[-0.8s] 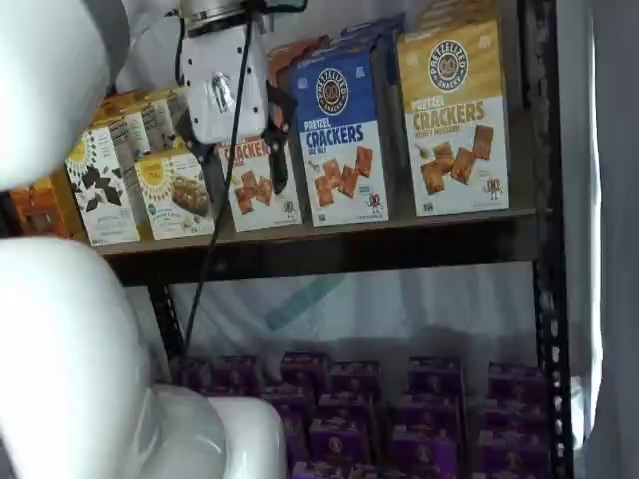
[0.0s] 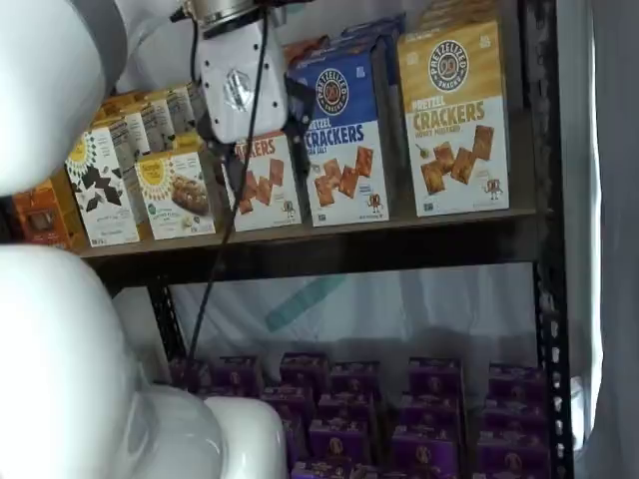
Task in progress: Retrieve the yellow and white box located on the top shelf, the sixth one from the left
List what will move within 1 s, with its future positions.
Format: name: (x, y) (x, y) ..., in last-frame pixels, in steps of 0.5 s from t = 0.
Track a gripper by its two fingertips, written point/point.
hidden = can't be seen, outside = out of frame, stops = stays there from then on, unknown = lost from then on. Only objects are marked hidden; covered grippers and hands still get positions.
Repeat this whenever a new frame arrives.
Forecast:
robot gripper: (238, 199)/(306, 178) (279, 184)/(344, 163) (321, 152)/(387, 135)

